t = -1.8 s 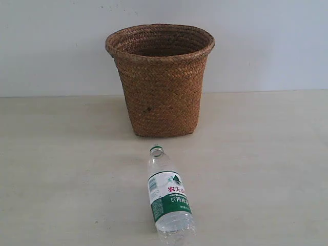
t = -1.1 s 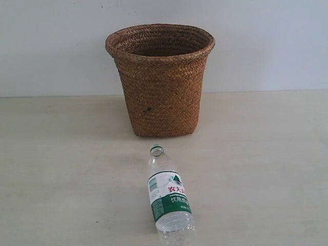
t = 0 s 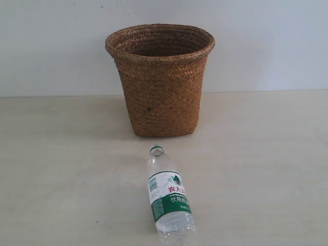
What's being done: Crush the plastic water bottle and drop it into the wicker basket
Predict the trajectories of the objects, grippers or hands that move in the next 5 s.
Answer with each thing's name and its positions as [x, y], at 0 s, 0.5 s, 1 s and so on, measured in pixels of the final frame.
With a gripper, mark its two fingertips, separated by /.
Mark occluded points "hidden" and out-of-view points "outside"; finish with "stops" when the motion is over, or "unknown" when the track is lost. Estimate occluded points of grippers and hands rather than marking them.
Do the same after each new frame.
clear plastic water bottle: [170, 195] [170, 195] [170, 195] [170, 195] [170, 195] [170, 195] [168, 196] [154, 200] [159, 196] [161, 205] [160, 163]
robot's left gripper: outside [46, 114]/[48, 113] [119, 116]/[121, 115] [136, 137]/[157, 128] [143, 155]/[163, 146] [150, 155]/[167, 148] [154, 152]/[168, 146] [154, 155]/[168, 151] [155, 139]/[169, 134] [124, 148]/[139, 144] [118, 129]/[128, 116]

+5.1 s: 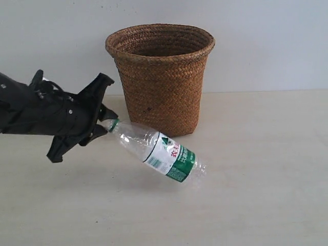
clear plastic water bottle: [160, 152] [131, 218] [129, 219] [132, 210] [134, 208] [134, 208] [134, 208] [134, 208] [135, 208] [141, 206] [148, 203]
robot's left gripper: [107, 128]/[116, 115] [70, 192]/[82, 177] [61, 182]/[73, 157] [71, 156]/[93, 151] [9, 173]/[8, 203] [62, 165]/[53, 198] [78, 174]/[67, 206] [90, 181]/[79, 213] [93, 194]/[81, 225] [91, 199]/[87, 219] [94, 202]/[94, 221]

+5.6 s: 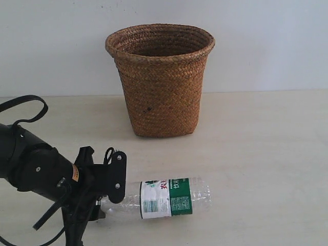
robot's left gripper: [104, 197]/[102, 217] [104, 197]/[102, 216] [105, 196]/[103, 215] [108, 192]/[107, 212] [106, 196]/[103, 216] stops
robot's right gripper: outside outside outside [233, 129]/[233, 129] [199, 167]/[199, 167] [185, 192]/[186, 192] [186, 188]/[186, 188] [187, 206]/[188, 206] [183, 209]/[183, 209] [178, 182]/[178, 182] [168, 181]/[169, 182]

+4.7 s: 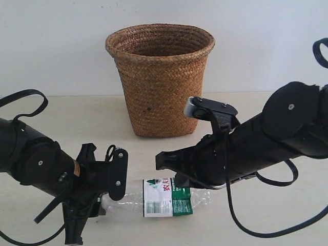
clear plastic water bottle: [156, 199] [156, 199] [156, 201] [156, 204] [156, 203] [157, 196] [158, 196] [160, 192] [161, 184] [163, 175] [163, 173]
robot's left gripper: [105, 194]/[103, 214] [106, 194]/[103, 213] [106, 194]/[103, 213] [106, 195]/[103, 214] [104, 195]/[102, 214] [107, 192]/[105, 212] [107, 192]/[105, 211] [109, 189]/[107, 208] [110, 187]/[108, 206] [111, 181]/[110, 200] [109, 170]/[109, 189]
robot's right gripper: [176, 180]/[177, 180] [157, 186]/[158, 186] [154, 197]/[155, 197] [156, 211]/[156, 211] [153, 209]/[154, 210] [183, 136]/[183, 136] [276, 131]/[277, 131] outside outside outside outside

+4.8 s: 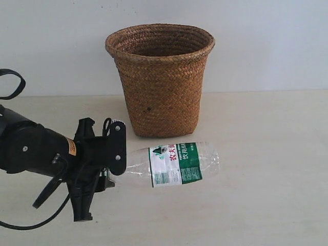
clear plastic water bottle: [165, 166] [171, 180] [190, 175] [199, 161] [199, 153] [207, 91] [215, 29] hidden hidden hidden hidden
robot's left gripper: [112, 166]/[112, 185] [121, 174]/[119, 194] [135, 164]/[134, 186] [133, 152]/[132, 175] [128, 174]/[129, 197] outside/[122, 12] outside/[121, 4] [76, 4]/[96, 34] [112, 136]/[115, 140] outside outside

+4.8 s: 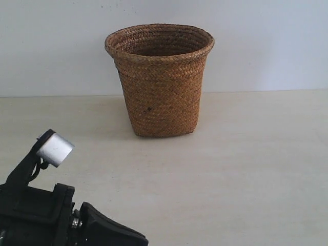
robot's left gripper: outside [143, 206]/[144, 208] [74, 172]/[75, 176] outside outside outside outside outside outside stops

